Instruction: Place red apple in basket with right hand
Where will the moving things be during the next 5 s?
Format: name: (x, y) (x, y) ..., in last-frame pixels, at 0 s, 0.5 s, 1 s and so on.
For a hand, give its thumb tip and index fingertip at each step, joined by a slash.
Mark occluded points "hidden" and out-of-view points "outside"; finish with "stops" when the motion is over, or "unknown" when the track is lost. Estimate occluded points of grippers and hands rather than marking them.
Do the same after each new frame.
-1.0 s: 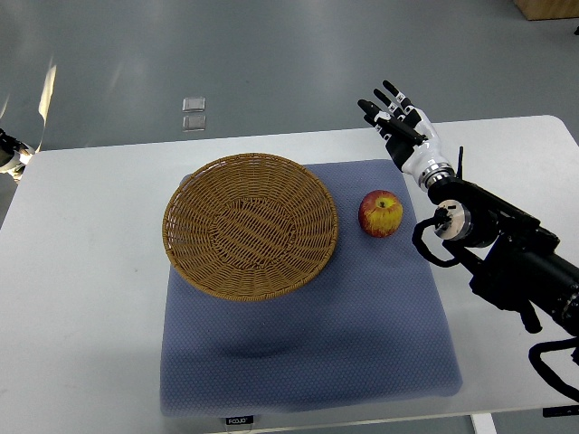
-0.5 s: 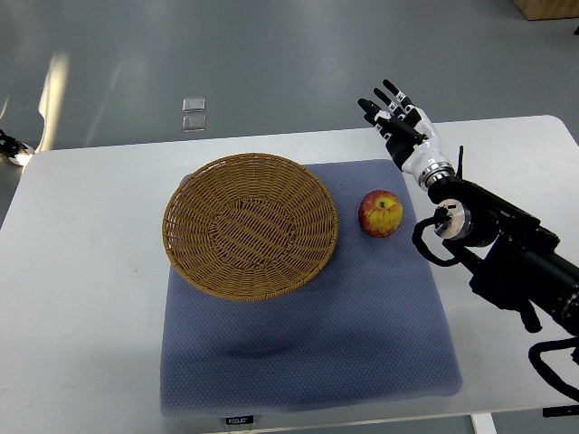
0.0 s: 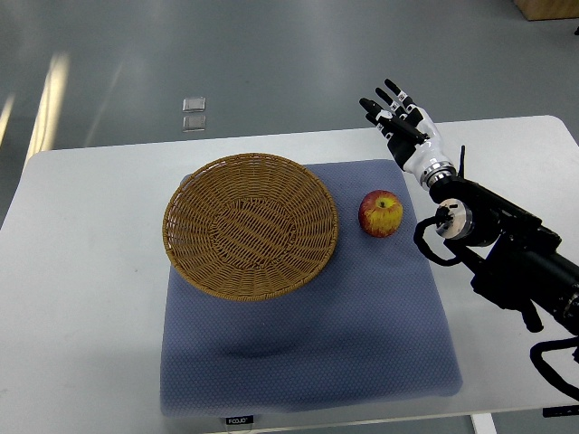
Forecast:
red apple: (381, 213) (381, 213) (381, 213) (381, 213) (381, 213) (381, 213) (381, 213) (381, 213) (381, 212) (382, 208) (340, 150)
white and black right robot hand: (367, 116)/(386, 80) (369, 116)/(388, 80) (393, 101)/(412, 65) (398, 70)/(416, 21) (378, 130)/(358, 61) (376, 207)/(322, 152) (393, 230)/(339, 189) (395, 235)/(344, 199) (396, 235)/(350, 203) (390, 227)/(356, 203) (349, 169)/(311, 144)

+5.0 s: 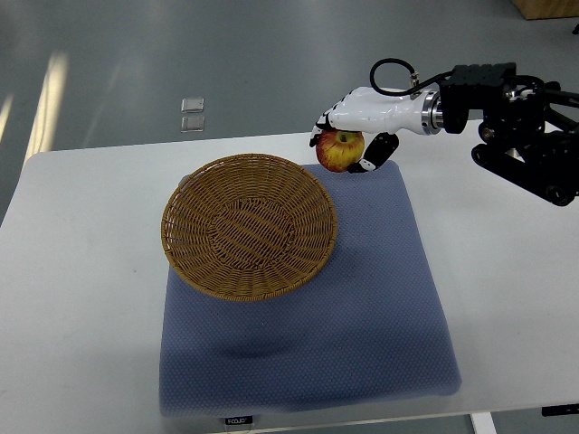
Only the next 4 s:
red apple: (340, 149) (274, 214) (280, 221) (275, 214) stops
white and black right robot hand: (349, 169)/(311, 144) (286, 232)/(245, 212) (291, 240)/(251, 220) (296, 238)/(242, 206) (319, 183)/(266, 139) (341, 164)/(311, 122) (363, 144)/(355, 104) (385, 124)/(400, 87) (392, 121)/(411, 84)

